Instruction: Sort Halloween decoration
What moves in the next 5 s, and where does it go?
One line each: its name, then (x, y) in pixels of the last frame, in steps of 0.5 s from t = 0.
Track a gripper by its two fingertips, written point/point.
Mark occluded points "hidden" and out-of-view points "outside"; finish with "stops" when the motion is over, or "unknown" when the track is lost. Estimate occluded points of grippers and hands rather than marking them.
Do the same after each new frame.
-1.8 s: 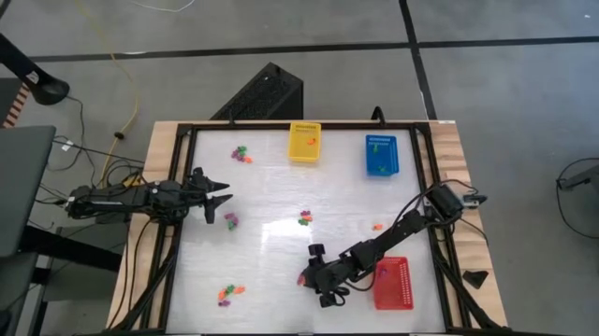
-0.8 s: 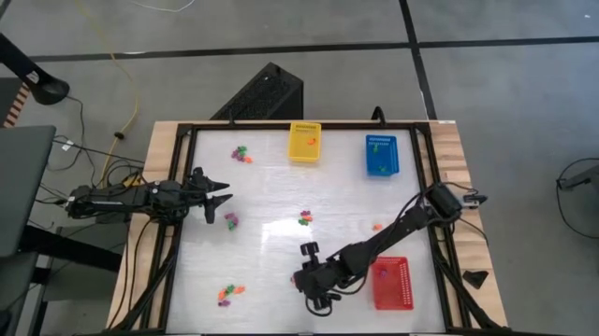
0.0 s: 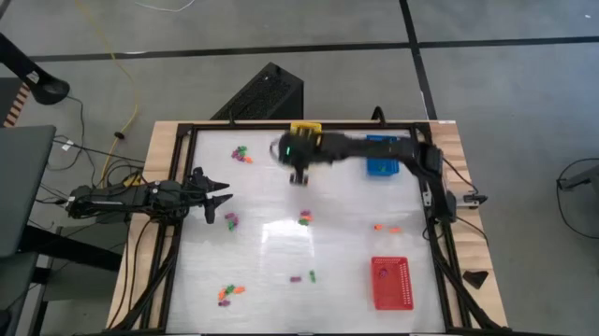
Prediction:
robot's right gripper: (292, 161)/(292, 157) (301, 138)/(305, 133) (295, 144)/(302, 134) (253, 184)/(258, 173) (246, 212)/(251, 200) (229, 228)/(232, 215) (231, 227)/(234, 215) (237, 226)/(239, 215) (236, 224)/(236, 222) (257, 215)/(257, 214) (233, 224)/(234, 218)

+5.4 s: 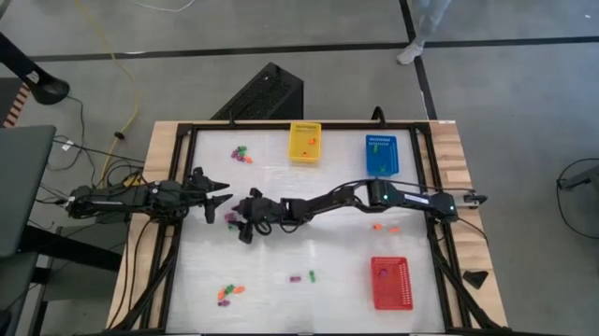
purple Halloween trinket: (234, 220) (234, 220) hidden hidden hidden hidden hidden hidden (388, 273) stops
robot's right gripper: (228, 222)/(232, 209) (234, 219)/(237, 210) (234, 218)/(235, 216) (253, 216)/(254, 213) (330, 248)/(331, 245) (382, 284)/(384, 281) (389, 280)/(396, 272) (381, 279)/(390, 269) (319, 248)/(323, 237) (297, 286)/(295, 273) (254, 301)/(246, 289)

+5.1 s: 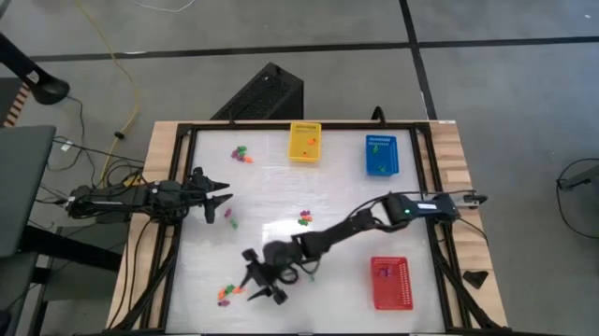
orange Halloween trinket: (240, 289) (240, 289) (240, 289) (240, 289) (237, 287) (240, 275) hidden hidden hidden hidden (298, 136)
robot's right gripper: (247, 302)/(239, 290) (235, 288)/(230, 275) (240, 297)/(236, 283) (242, 298)/(238, 285) (239, 289)/(238, 287) (255, 250)/(255, 248) (287, 160)/(288, 159) (305, 138)/(307, 136) (293, 143)/(298, 136) (240, 157)/(245, 150) (230, 164)/(235, 158)

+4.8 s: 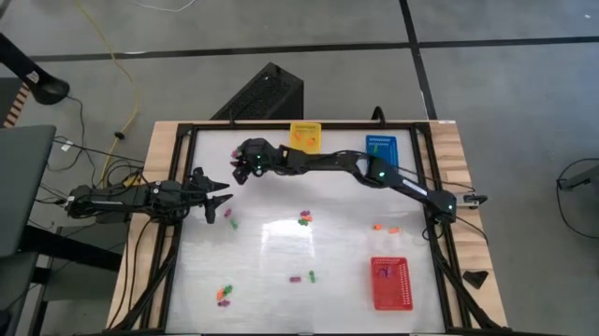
robot's right gripper: (231, 164)/(236, 159) (236, 157)/(241, 151) (240, 168)/(243, 162) (258, 206)/(260, 198) (315, 226)/(317, 217) (378, 230)/(383, 222) (396, 235)/(401, 222) (397, 234)/(399, 223) (397, 229)/(397, 226) (389, 216)/(389, 216) (340, 175)/(340, 175)

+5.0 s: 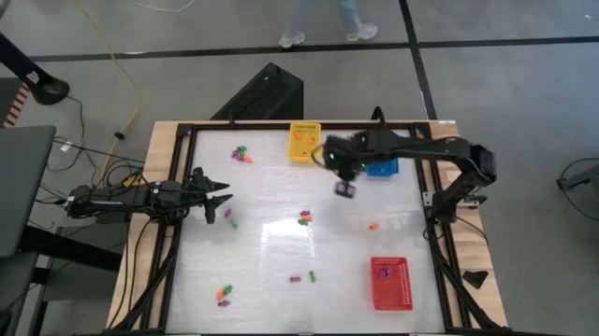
robot's right gripper: (340, 175)/(340, 175) (306, 143)/(307, 142) (304, 138)/(309, 131) (254, 161)/(259, 156) (233, 163)/(239, 158) (240, 158)/(247, 153) (240, 160)/(246, 156) (243, 166)/(246, 162) (244, 175)/(247, 170) (240, 158)/(243, 155) (241, 161)/(243, 159)

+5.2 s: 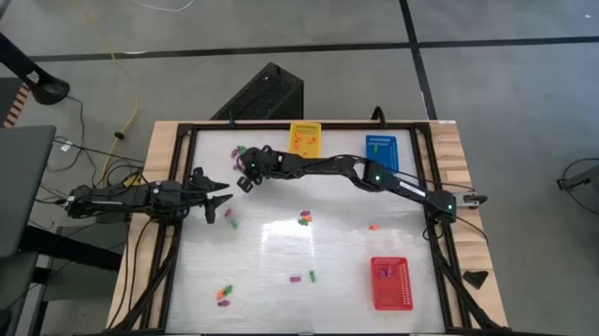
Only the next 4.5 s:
robot's right gripper: (244, 170)/(246, 167) (239, 160)/(241, 157) (240, 167)/(242, 165) (253, 184)/(254, 182) (238, 161)/(240, 160) (238, 162)/(238, 161) (243, 166)/(243, 166) (248, 165)/(249, 164) (235, 163)/(241, 157) (237, 168)/(245, 161)

